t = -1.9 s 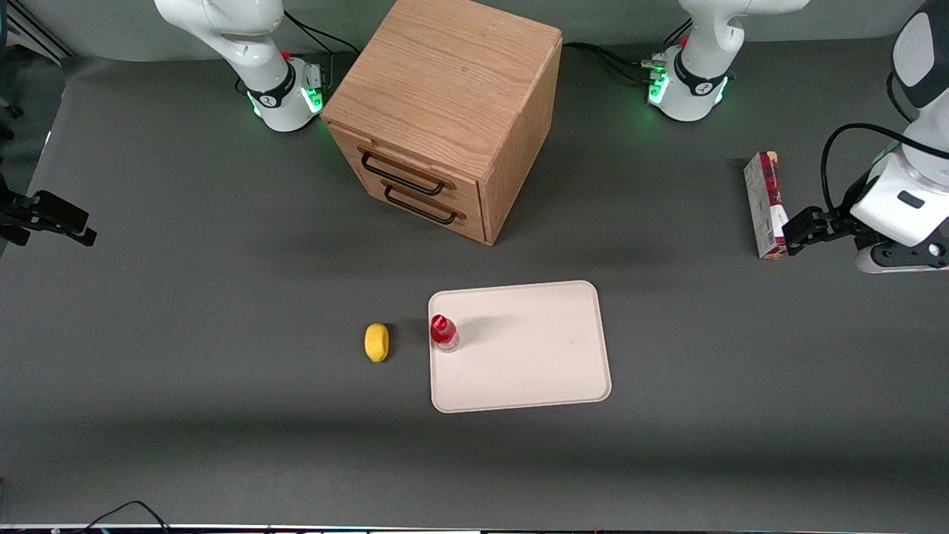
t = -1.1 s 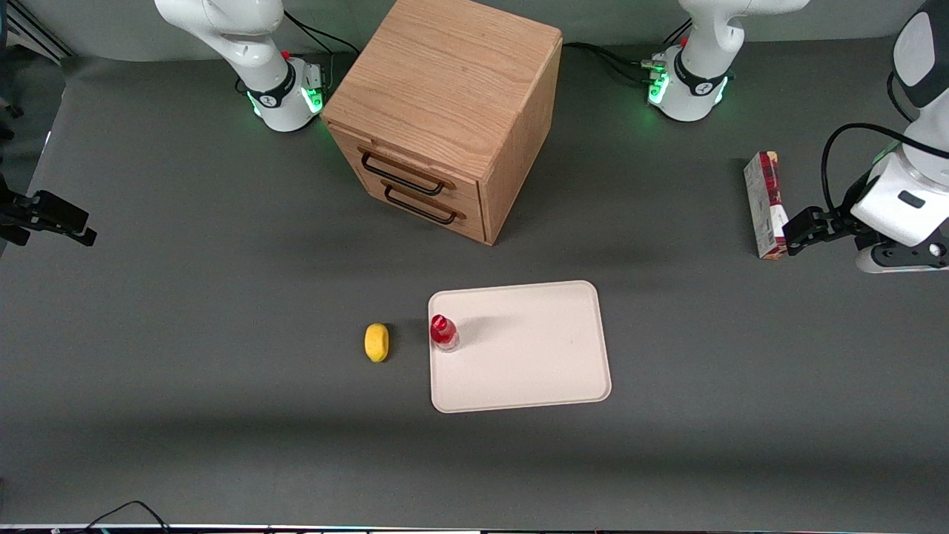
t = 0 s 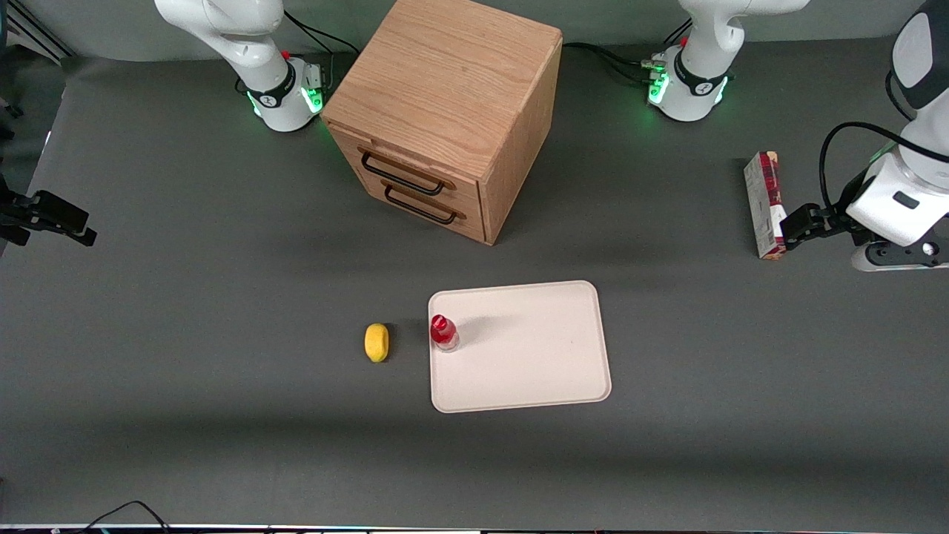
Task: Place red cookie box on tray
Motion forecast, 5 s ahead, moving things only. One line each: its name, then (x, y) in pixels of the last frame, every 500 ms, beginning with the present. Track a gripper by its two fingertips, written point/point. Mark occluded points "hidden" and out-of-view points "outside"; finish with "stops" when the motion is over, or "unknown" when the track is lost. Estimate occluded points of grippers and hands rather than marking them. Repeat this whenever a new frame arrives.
red cookie box: (768, 205) (768, 205) (768, 205) (768, 205) (768, 205) (768, 205) (768, 205) (773, 207) (782, 212) (815, 213) (871, 206)
gripper: (789, 244)/(852, 240) (825, 238)/(885, 232) (827, 228)/(877, 221) (801, 215)/(844, 206) (773, 205)/(812, 197) (757, 194)/(795, 189) (748, 197)/(784, 194) (750, 199)/(771, 197) (759, 200)/(764, 199) (793, 208)/(798, 208) (857, 193)/(863, 193)

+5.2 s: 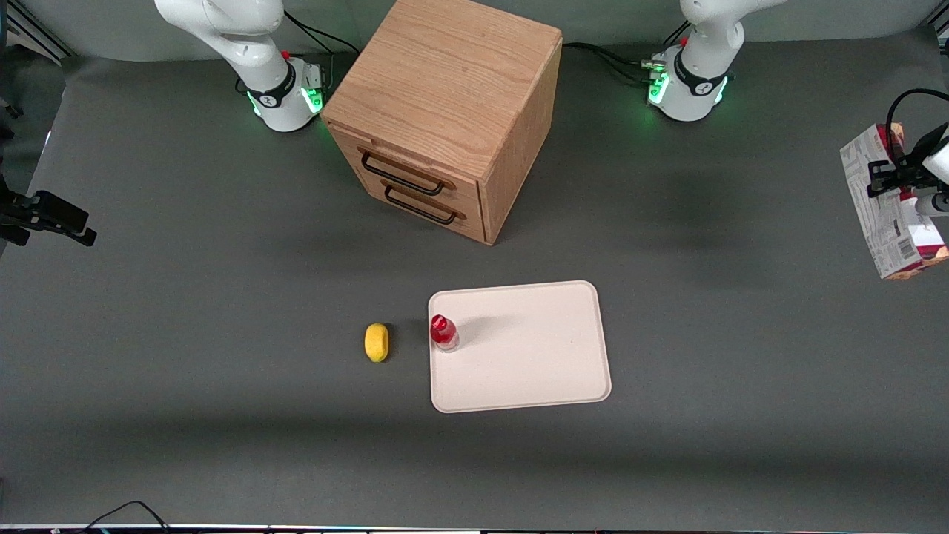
red cookie box: (893, 202) (805, 243) (703, 282) (610, 322) (592, 334) (586, 340) stops
gripper: (870, 192)/(877, 192) (789, 232)/(795, 232) (681, 274)/(687, 273) (596, 314)/(601, 313) (580, 325)/(584, 325) (576, 331)/(580, 330) (566, 335)/(596, 332) (567, 329)/(610, 326) (629, 283)/(683, 282) (775, 252)/(838, 247) (784, 250)/(843, 246)

